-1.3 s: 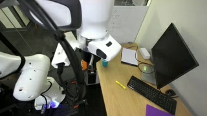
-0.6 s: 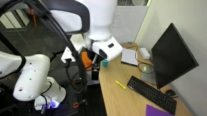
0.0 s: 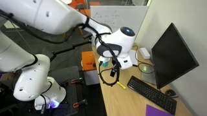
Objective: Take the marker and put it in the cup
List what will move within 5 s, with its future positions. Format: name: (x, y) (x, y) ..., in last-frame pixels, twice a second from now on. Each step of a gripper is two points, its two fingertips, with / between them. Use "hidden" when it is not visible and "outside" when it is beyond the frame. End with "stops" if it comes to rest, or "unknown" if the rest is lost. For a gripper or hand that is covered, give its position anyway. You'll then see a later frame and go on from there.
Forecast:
yellow marker: (121, 85) (121, 85) (121, 85) (121, 85) (121, 85) (121, 85) (119, 81) (115, 70) (110, 60) hidden hidden
gripper: (112, 76)/(116, 67) (121, 79)/(125, 72) (121, 83)/(125, 77) (119, 84)/(122, 80) (119, 84)/(121, 82) (119, 86)/(120, 84) (119, 85)/(120, 84) (117, 78)/(118, 77) (111, 64)/(112, 63) (106, 55)/(107, 54) (104, 55)/(105, 54)

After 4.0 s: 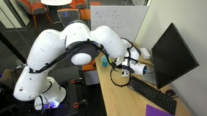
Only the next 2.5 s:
gripper: (111, 64)/(112, 63) (106, 55)/(107, 54) (104, 55)/(105, 54) (105, 57)/(106, 56) (105, 58)/(109, 55) (108, 59)/(113, 54)

